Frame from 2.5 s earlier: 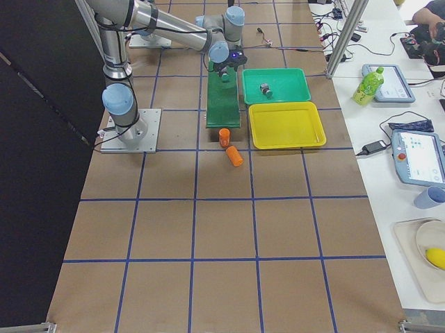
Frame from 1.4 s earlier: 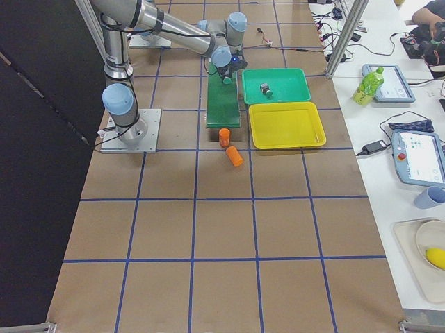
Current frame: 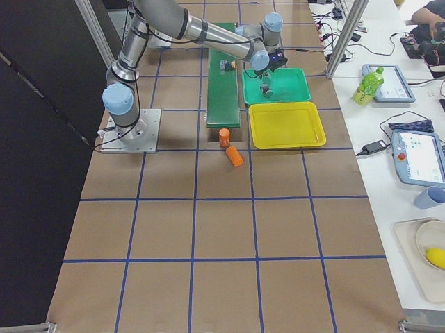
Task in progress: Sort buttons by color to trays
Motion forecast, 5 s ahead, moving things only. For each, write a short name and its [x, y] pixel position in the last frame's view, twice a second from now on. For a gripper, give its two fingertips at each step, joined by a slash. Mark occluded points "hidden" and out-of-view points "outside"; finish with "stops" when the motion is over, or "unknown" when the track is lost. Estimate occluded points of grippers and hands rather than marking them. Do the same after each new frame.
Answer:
yellow push button: [227, 65] [228, 68] [228, 70] [228, 73] [228, 75] [228, 77] [228, 79] [228, 82] [228, 84] [233, 86] [254, 84]
yellow push button: hidden hidden hidden [225, 52] [226, 54] [226, 56] hidden hidden hidden hidden [226, 69]
robot's right gripper: [271, 73]/[261, 78] [266, 63]/[254, 71] [244, 53]/[238, 64] [231, 57]/[225, 69] [229, 59]/[226, 71] [225, 62]/[222, 74] [222, 68]/[219, 80] [222, 71]/[219, 83] [224, 77]/[221, 87] [224, 81]/[222, 85] [245, 78]/[243, 82]

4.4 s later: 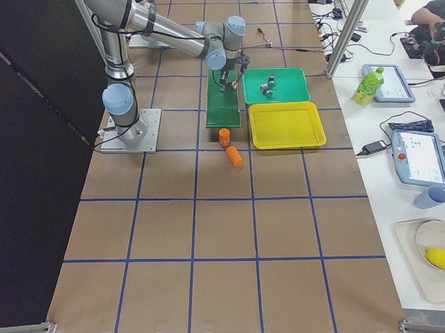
yellow push button: [228, 86] [249, 85] [266, 89] [277, 107] [280, 117] [280, 121] stops
yellow push button: hidden hidden [226, 69] hidden hidden [227, 77] [227, 79] [227, 82] [227, 84] [227, 86] [227, 88]
robot's right gripper: [223, 82]/[221, 86] [238, 78]/[236, 82] [265, 90]/[263, 95] [275, 108]/[274, 112] [274, 111]/[273, 119] [259, 82]/[257, 95] [227, 67]/[226, 80] [224, 69]/[223, 82] [231, 73]/[230, 87] [231, 77]/[229, 90] [229, 84]/[227, 93]

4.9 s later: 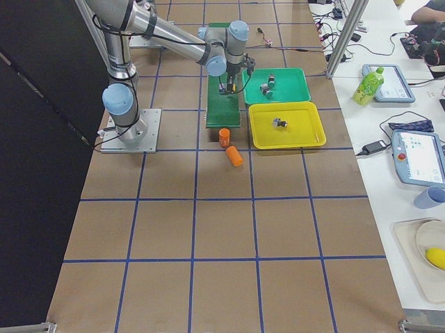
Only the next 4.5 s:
yellow push button: [227, 88] [227, 88] [233, 91] [252, 102] [271, 113] [276, 116] stops
robot's right gripper: [229, 83]/[228, 93] [228, 86]/[227, 91] [250, 79]/[249, 84] [276, 98]/[275, 104] [280, 107]/[279, 113] [276, 87]/[274, 101] [245, 54]/[244, 67] [226, 41]/[224, 54] [222, 44]/[220, 57] [222, 47]/[219, 60]

